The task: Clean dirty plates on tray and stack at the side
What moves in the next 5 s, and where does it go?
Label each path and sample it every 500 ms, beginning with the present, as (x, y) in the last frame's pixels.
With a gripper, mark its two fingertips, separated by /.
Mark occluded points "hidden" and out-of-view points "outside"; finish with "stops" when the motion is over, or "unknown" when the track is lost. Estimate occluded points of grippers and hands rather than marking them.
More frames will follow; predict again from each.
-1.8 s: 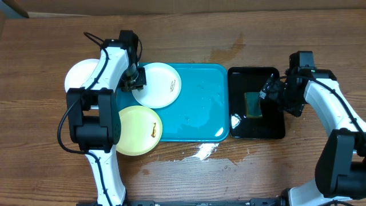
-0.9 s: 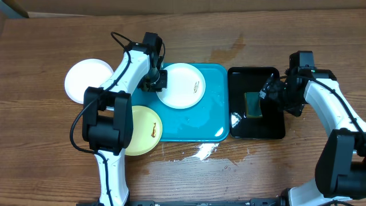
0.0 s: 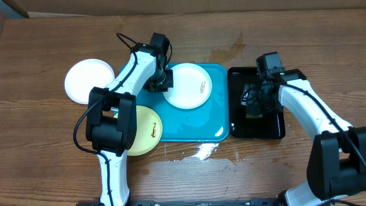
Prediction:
green and yellow sponge: (253, 105) (254, 106) (256, 101) (256, 101) (254, 97) (253, 104) (253, 105) (252, 105) (252, 105) (254, 101) (259, 94)
robot's right gripper: (247, 101)/(269, 105) (248, 107)/(260, 109) (256, 102)/(256, 102) (257, 100)/(258, 101) (256, 97)/(256, 97) (245, 89)/(262, 91) (247, 94)/(263, 97) (253, 97)/(255, 97) (249, 98)/(260, 99) (256, 93)/(256, 93) (261, 90)/(261, 90)

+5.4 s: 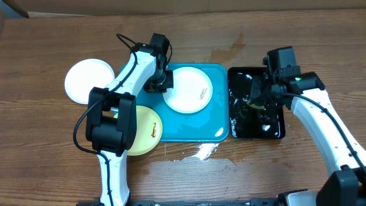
white plate with brown smear: (188, 90) (188, 90) (184, 87) (183, 86) (183, 86) (183, 86) (183, 88) (184, 91) (184, 94) (184, 97) (184, 100)
green and yellow sponge: (257, 97) (246, 89) (211, 90) (195, 90) (194, 89) (196, 88) (196, 86) (196, 84) (198, 81) (206, 71) (214, 60)
robot's right gripper: (258, 91)/(258, 91) (244, 85)/(245, 85) (205, 87)/(205, 87) (193, 85)/(193, 85) (196, 84)/(196, 84) (200, 82)/(200, 82) (199, 77)/(199, 77) (201, 74)/(201, 74) (199, 72)/(200, 72) (196, 62)/(197, 62) (207, 53)/(208, 53)

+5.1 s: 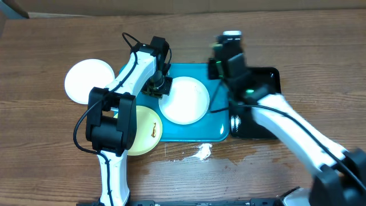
white plate with brown smear: (184, 100) (187, 99) (189, 98) (189, 98) (189, 98) (189, 98) (189, 98) (189, 98) (189, 98) (191, 98) (202, 104)
green and yellow sponge: (216, 58) (245, 84) (260, 104) (254, 110) (252, 110) (253, 113) (253, 112) (254, 110) (254, 107) (242, 95) (204, 98)
robot's left gripper: (160, 98)/(160, 98) (161, 96)/(161, 96) (166, 94)/(166, 94) (166, 94)/(166, 94) (166, 94)/(166, 94) (166, 94)/(166, 94) (166, 94)/(166, 94) (166, 94)/(166, 94) (166, 94)/(166, 94) (168, 95)/(168, 95) (179, 98)/(179, 98)
robot's right gripper: (218, 54)/(219, 54) (268, 88)/(270, 88) (260, 95)/(264, 97) (249, 103)/(265, 108) (248, 111)/(258, 114) (243, 112)/(263, 118) (248, 100)/(260, 103) (247, 107)/(266, 112) (253, 114)/(259, 115) (240, 95)/(244, 96) (202, 99)/(206, 98)

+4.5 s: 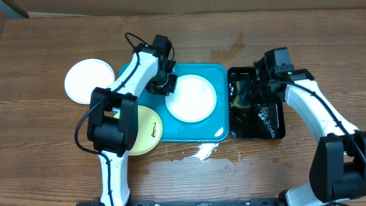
white plate with brown smear: (191, 98) (202, 104) (202, 104) (202, 104) (200, 104) (199, 104) (199, 104) (199, 104) (199, 104) (199, 103) (199, 99)
green and yellow sponge: (242, 95) (204, 98) (202, 94) (206, 86) (209, 89) (209, 88) (208, 89) (208, 89) (204, 76) (211, 75) (240, 76)
robot's left gripper: (168, 95)/(168, 95) (179, 98)/(179, 98) (179, 98)/(179, 98) (179, 98)/(179, 98) (176, 99)/(176, 99) (176, 96)/(176, 96) (176, 96)/(176, 96) (176, 96)/(176, 96) (176, 96)/(176, 96) (176, 96)/(176, 96) (177, 89)/(177, 89)
robot's right gripper: (240, 95)/(244, 96) (202, 99)/(206, 98) (202, 94)/(203, 94) (202, 89)/(202, 89) (228, 79)/(235, 81) (216, 87)/(230, 87) (203, 91)/(218, 88) (208, 92)/(212, 92) (207, 76)/(207, 76) (207, 78)/(207, 78) (248, 83)/(248, 83)

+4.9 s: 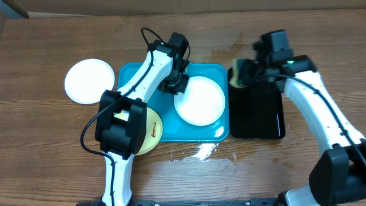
white plate with brown smear: (200, 101) (198, 92) (197, 82) (211, 79) (242, 73) (260, 65) (259, 60) (254, 62) (228, 61) (161, 59) (103, 69)
green and yellow sponge: (238, 74) (250, 84) (262, 94) (282, 94) (288, 94) (307, 98) (310, 98) (307, 98) (300, 96) (273, 92) (254, 90)
robot's left gripper: (177, 92)/(177, 92) (176, 81)/(176, 81) (172, 77)/(172, 77) (185, 73)/(185, 73) (216, 65)/(216, 65) (239, 53)/(239, 53) (246, 50)/(246, 50) (242, 49)/(242, 49) (216, 55)/(216, 55) (131, 56)/(131, 56) (68, 75)/(68, 75)
robot's right gripper: (242, 79)/(242, 79) (259, 96)/(260, 96) (267, 94)/(267, 94) (287, 94)/(288, 94) (291, 95)/(291, 95) (313, 98)/(314, 99) (312, 98)/(313, 98) (311, 97)/(311, 97) (302, 94)/(303, 95) (274, 89)/(274, 90) (255, 94)/(255, 94)

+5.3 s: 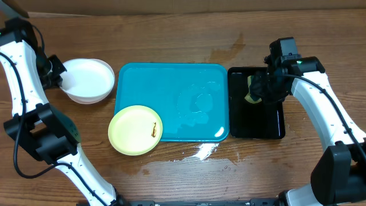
white plate with brown smear: (86, 78) (80, 89) (77, 93) stops
yellow plate with brown smear: (136, 130) (136, 130) (136, 130) (136, 130) (136, 130) (136, 130) (136, 130) (140, 128) (145, 123) (149, 118) (153, 113)
green and yellow sponge: (253, 90) (257, 90) (259, 97) (257, 104) stops
robot's left gripper: (60, 86)/(61, 86) (58, 95)/(76, 82) (76, 82)/(97, 71) (104, 89)/(120, 85) (114, 129)/(135, 124) (108, 135)/(129, 128) (97, 133)/(120, 123) (108, 143)/(124, 133) (124, 122)/(132, 117) (140, 102)/(153, 99) (130, 122)/(143, 118)
robot's right gripper: (255, 93)/(256, 94) (257, 92)/(261, 93) (259, 98)/(263, 99) (258, 96)/(268, 99) (252, 96)/(272, 101) (248, 98)/(274, 104) (248, 95)/(274, 101) stops

